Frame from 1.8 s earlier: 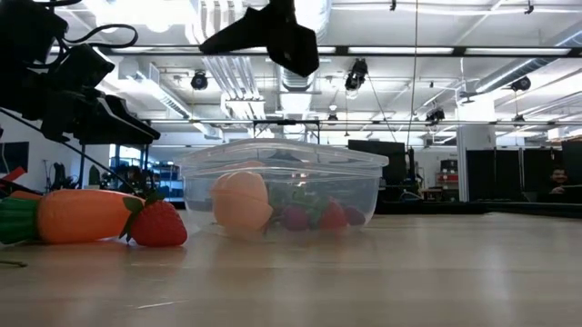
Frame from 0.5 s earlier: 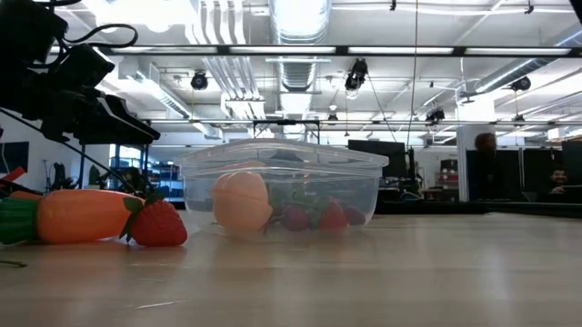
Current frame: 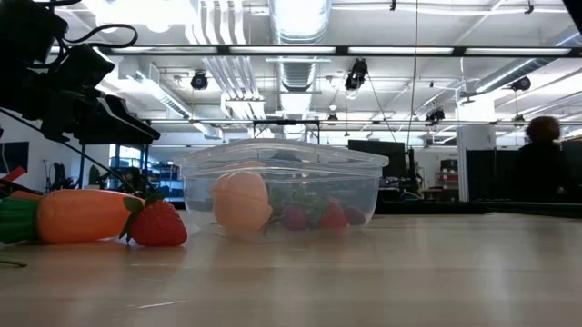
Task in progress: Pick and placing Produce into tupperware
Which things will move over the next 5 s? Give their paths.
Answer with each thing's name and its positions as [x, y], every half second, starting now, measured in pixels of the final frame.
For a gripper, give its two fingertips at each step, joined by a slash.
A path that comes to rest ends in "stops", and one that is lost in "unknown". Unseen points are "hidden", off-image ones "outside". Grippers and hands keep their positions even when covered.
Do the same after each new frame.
robot's left gripper: [155, 139]/[149, 144] [155, 139]/[149, 144] [155, 139]/[149, 144] [155, 139]/[149, 144] [159, 131]/[151, 141] [164, 110]/[168, 79] [181, 96]/[182, 64] [210, 113]/[220, 93] [146, 116]/[141, 96] [151, 80]/[148, 47] [209, 32]/outside
robot's right gripper: outside outside outside/[420, 24] outside [446, 19]/[432, 49] [446, 84]/[436, 107] stops

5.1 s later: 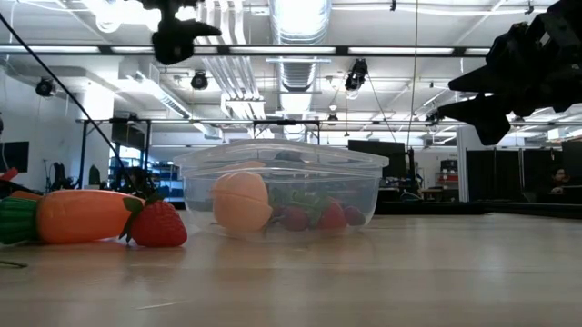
robot's left gripper: [216, 27]/outside [225, 20]/outside [240, 28]/outside [275, 131]/[279, 118] [302, 139]/[302, 134] [306, 176]/[308, 173] [305, 185]/[303, 186] [301, 201]/[301, 201] [302, 199]/[303, 202] [301, 202]/[302, 204] [303, 196]/[304, 198]

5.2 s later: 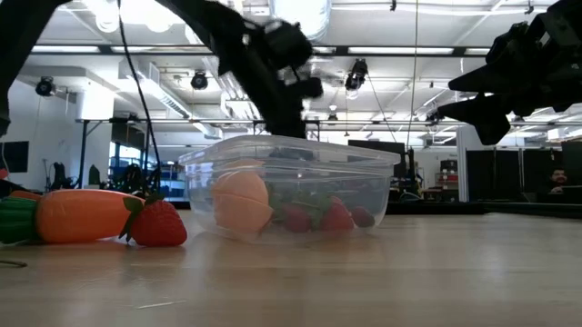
small red strawberry: hidden [284, 89] [247, 123] hidden [214, 219] stops
robot's left gripper: [311, 157]/[312, 157] [285, 88]/[286, 80] [256, 120]/[251, 108] [273, 111]/[264, 101] [268, 148]/[266, 144] [273, 185]/[268, 187] [279, 184]/[273, 186] [280, 192]/[272, 194] [272, 201]/[264, 205] [260, 167]/[257, 169] [224, 175]/[216, 172]

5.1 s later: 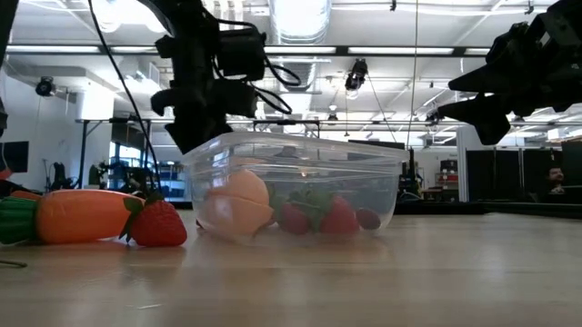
small red strawberry: [210, 219] [210, 219] [210, 219] [214, 219] [220, 218] [224, 217] [224, 217] [224, 216] [228, 196] [246, 128] hidden
robot's left gripper: [216, 177]/[207, 173] [213, 182]/[200, 177] [225, 189]/[216, 185] [220, 203]/[210, 200] [226, 203]/[220, 205] [231, 201]/[228, 205] [230, 200]/[228, 206] [232, 201]/[231, 204] [236, 186]/[236, 188] [242, 119]/[238, 112] [254, 128]/[243, 116]

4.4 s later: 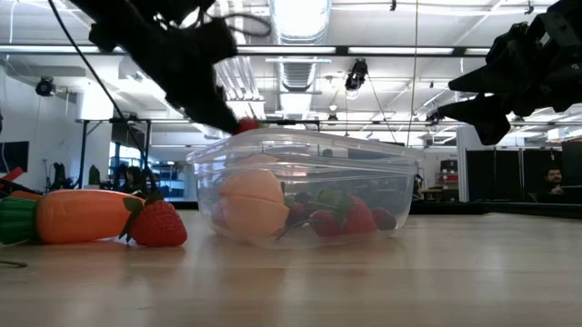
red toy strawberry: hidden hidden hidden hidden hidden hidden hidden [263, 144] [282, 160] [300, 176] [316, 188]
robot's left gripper: [242, 128]/[240, 124] [252, 124]/[242, 113] [248, 133]/[239, 123] [248, 159]/[245, 156] [258, 190]/[255, 191] [259, 198]/[257, 201] [258, 202]/[257, 205] [261, 142]/[260, 139] [267, 106]/[259, 88] [275, 110]/[268, 83] [258, 151]/[254, 149]

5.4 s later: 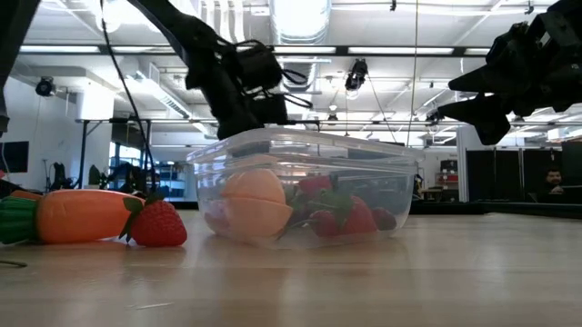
robot's left gripper: [271, 175]/[270, 175] [268, 197]/[265, 200] [267, 200]/[264, 204] [274, 198]/[272, 200] [272, 203]/[271, 206] [271, 204]/[271, 205] [293, 109]/[293, 106] [284, 99]/[281, 93] [238, 108]/[230, 91] [115, 152]/[123, 145] [93, 189]/[106, 179]

